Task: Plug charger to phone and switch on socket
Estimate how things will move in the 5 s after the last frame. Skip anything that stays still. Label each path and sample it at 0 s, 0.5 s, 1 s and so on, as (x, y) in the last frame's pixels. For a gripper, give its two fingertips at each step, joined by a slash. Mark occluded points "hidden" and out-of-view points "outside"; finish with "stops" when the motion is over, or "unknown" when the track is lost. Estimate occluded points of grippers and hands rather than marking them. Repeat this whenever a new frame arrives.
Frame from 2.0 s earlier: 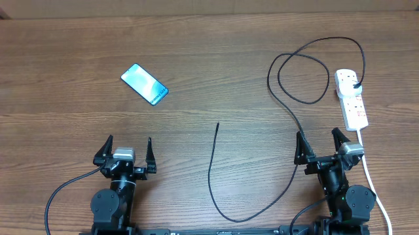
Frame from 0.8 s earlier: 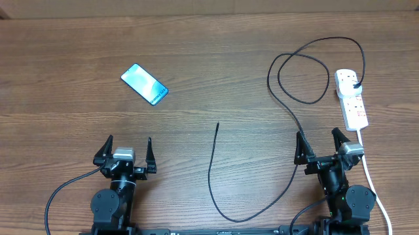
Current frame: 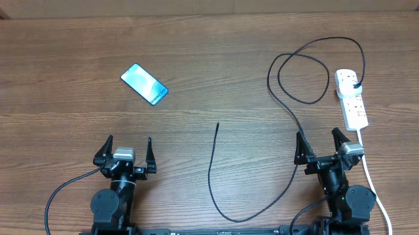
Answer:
robot's left gripper: (113, 137)/(149, 139) (113, 137)/(149, 139) (113, 137)/(149, 139) (113, 137)/(149, 139) (113, 137)/(149, 139) (113, 137)/(149, 139) (113, 137)/(149, 139) (113, 136)/(150, 139) (120, 137)/(155, 142) (115, 136)/(152, 142) (117, 118)/(155, 126)

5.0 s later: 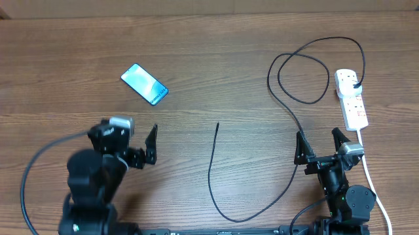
robot's left gripper: (117, 118)/(155, 126) (121, 101)/(157, 107) (128, 102)/(161, 106) (126, 106)/(160, 105) (137, 89)/(169, 82) (151, 96)/(179, 85) (133, 98)/(157, 77) (130, 86)/(152, 65) (129, 88)/(152, 67) (134, 96)/(155, 76) (133, 96)/(153, 75)

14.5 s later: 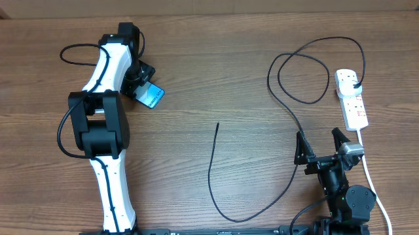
blue-screen smartphone: (141, 87) (141, 87) (141, 87) (143, 86) (150, 76) (165, 69) (182, 65) (192, 62) (194, 60) stops
robot's left gripper: (133, 98)/(146, 82) (134, 98)/(146, 82) (134, 97)/(147, 82) (137, 96)/(149, 80) (143, 83)/(155, 66) (165, 76)/(175, 57) (182, 73)/(189, 51) (191, 69)/(195, 45) (193, 66)/(196, 42) stops

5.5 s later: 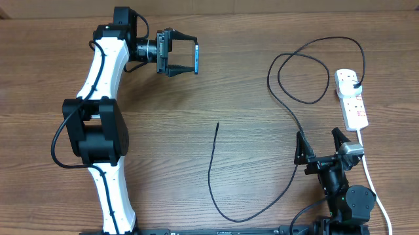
blue-screen smartphone: (196, 58) (196, 58) (196, 58) (196, 58) (196, 58) (196, 58) (193, 61) (185, 74) (179, 83) (179, 86) (183, 88)
robot's left gripper: (195, 65)/(196, 39) (195, 65)/(196, 39) (195, 65)/(196, 39) (195, 65)/(196, 39) (195, 65)/(196, 39) (195, 65)/(196, 39) (193, 68)/(195, 43) (186, 82)/(194, 60) (179, 94)/(190, 75) (178, 97)/(190, 78) (183, 100)/(195, 81)

